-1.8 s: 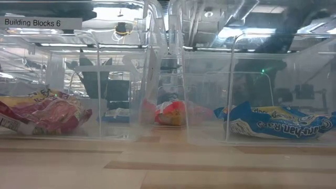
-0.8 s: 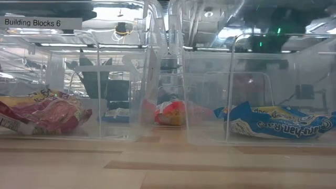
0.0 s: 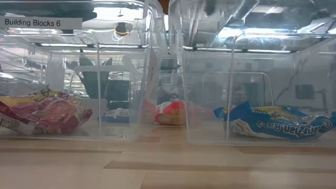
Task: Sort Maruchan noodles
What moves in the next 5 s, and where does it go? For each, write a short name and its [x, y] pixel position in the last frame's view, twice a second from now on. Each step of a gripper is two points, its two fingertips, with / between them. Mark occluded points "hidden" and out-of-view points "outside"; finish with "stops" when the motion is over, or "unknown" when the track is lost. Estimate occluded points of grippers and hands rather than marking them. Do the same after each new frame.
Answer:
maroon and yellow noodle packet: [169, 5] [116, 11] [107, 110] stops
red noodle packet: hidden hidden hidden hidden hidden hidden hidden hidden hidden [270, 92] [257, 75]
robot's right gripper: outside outside outside outside [242, 41]/[252, 47] [278, 92]/[294, 91] [287, 108]/[303, 103] [285, 118]/[298, 112] [291, 115]/[291, 115] [272, 82]/[272, 82] [255, 55]/[255, 55]

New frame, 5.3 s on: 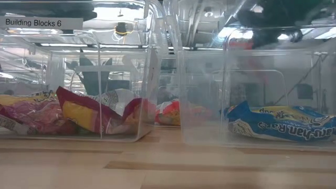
red noodle packet: [247, 63] [212, 37] [185, 44] [186, 87] [197, 90] stops
robot's left gripper: [96, 15]/[94, 9] [96, 15]/[94, 9] [96, 13]/[94, 8] [96, 13]/[94, 8] [96, 14]/[94, 8] [102, 36]/[103, 33] [106, 72]/[110, 68] [105, 97]/[110, 95] [105, 109]/[111, 107] [109, 114]/[115, 112] [114, 102]/[114, 102]
robot's right gripper: [246, 46]/[246, 46] [216, 13]/[216, 13] [183, 20]/[184, 21] [181, 21]/[188, 28] [185, 15]/[193, 24] [185, 16]/[193, 25] [185, 17]/[194, 26] [186, 18]/[194, 27] stops

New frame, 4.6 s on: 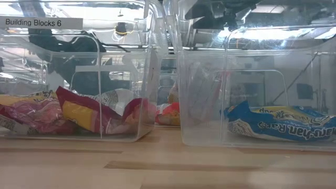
robot's left gripper: [110, 114]/[114, 113] [113, 97]/[113, 97] [118, 93]/[118, 93] [129, 108]/[129, 108] [108, 114]/[108, 114] [68, 111]/[68, 111] [77, 99]/[77, 99] [71, 102]/[77, 103] [69, 101]/[79, 103] [62, 113]/[72, 117] [65, 118]/[67, 119]

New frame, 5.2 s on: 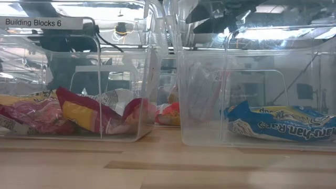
maroon and yellow noodle packet: [106, 111] [103, 111] [98, 111] stops
blue soy sauce noodle packet: hidden hidden [103, 74] [128, 28] [162, 13] [211, 69] [253, 99] stops
robot's left gripper: [66, 117]/[66, 117] [84, 86]/[84, 86] [100, 56]/[100, 56] [123, 9]/[123, 9] outside outside outside outside outside stops
robot's right gripper: [186, 23]/[194, 32] [186, 23]/[194, 32] [186, 22]/[194, 32] [185, 19]/[194, 29] [184, 13]/[192, 23] [184, 12]/[192, 22] [188, 11]/[196, 20] [198, 3]/[204, 12] outside outside outside

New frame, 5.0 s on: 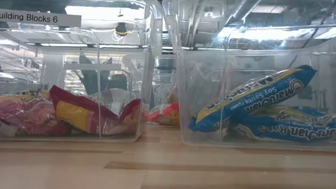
red and orange noodle packet: hidden hidden hidden hidden hidden hidden [195, 16] [164, 42] [165, 55] [159, 96] [159, 96]
robot's right gripper: outside outside outside outside outside outside outside [163, 26]/[163, 26] [165, 35]/[165, 36] [176, 10]/[179, 20] outside

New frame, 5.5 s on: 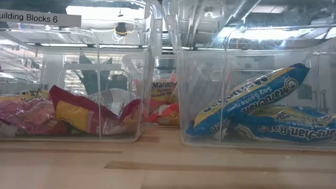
blue soy sauce noodle packet: [249, 99] [249, 99] [249, 99] [249, 99] [249, 99] [249, 99] [249, 99] [249, 99] [247, 99] [244, 99] [242, 99]

